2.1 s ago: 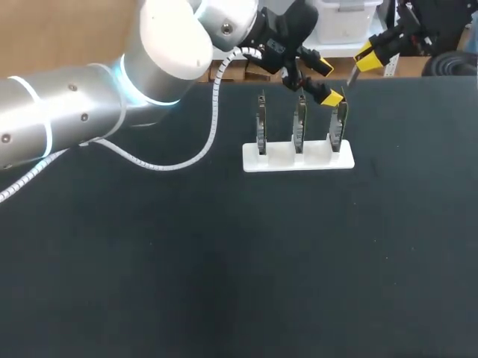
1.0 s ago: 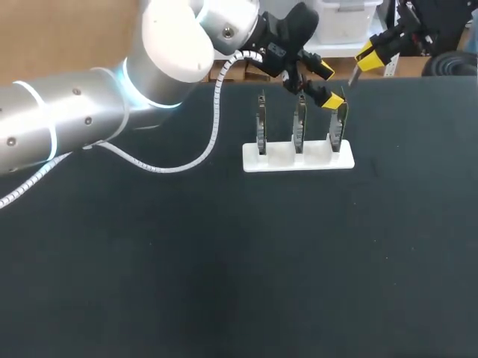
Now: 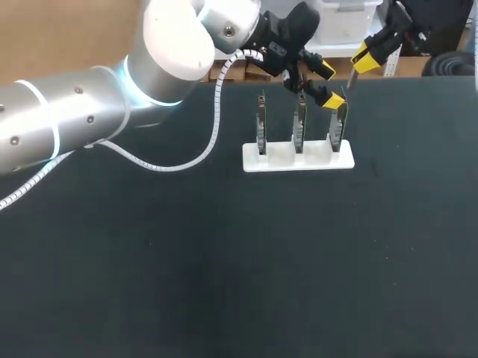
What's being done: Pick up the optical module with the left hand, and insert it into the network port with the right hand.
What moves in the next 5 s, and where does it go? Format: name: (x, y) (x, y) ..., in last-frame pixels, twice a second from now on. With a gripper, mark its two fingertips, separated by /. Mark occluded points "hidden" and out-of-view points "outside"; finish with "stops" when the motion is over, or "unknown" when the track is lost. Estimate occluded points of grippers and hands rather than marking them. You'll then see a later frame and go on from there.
small silver optical module: (353, 78) (349, 85) (349, 86) (349, 87) (347, 87) stops
robot's right gripper: (356, 68)/(354, 64) (352, 75)/(350, 71) (354, 76)/(352, 72) (352, 75)/(351, 71) (349, 76)/(348, 72) (350, 76)/(348, 72) (350, 78)/(348, 74) (350, 80)/(348, 76) (348, 79)/(346, 75) stops

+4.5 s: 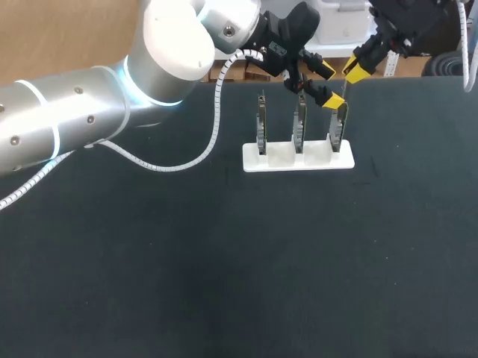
small silver optical module: (345, 88) (344, 88) (344, 87) (344, 89) (344, 92) (344, 94) stops
robot's right gripper: (348, 79)/(346, 75) (346, 79)/(344, 75) (347, 78)/(345, 74) (347, 80)/(345, 76) (346, 83)/(345, 79) (346, 85)/(344, 82) (346, 87)/(344, 83) (346, 90)/(342, 83) (354, 90)/(346, 66) (365, 89)/(359, 67) (362, 79)/(361, 76)

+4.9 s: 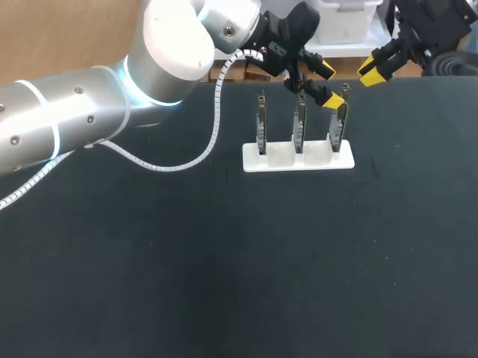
robot's right gripper: (363, 82)/(361, 74) (353, 77)/(353, 76) (345, 79)/(344, 79) (342, 82)/(342, 82) (341, 86)/(341, 86) (342, 88)/(342, 88) (341, 89)/(341, 89) (341, 91)/(340, 91) (341, 92)/(340, 92) (340, 93)/(340, 93) (341, 84)/(341, 83)

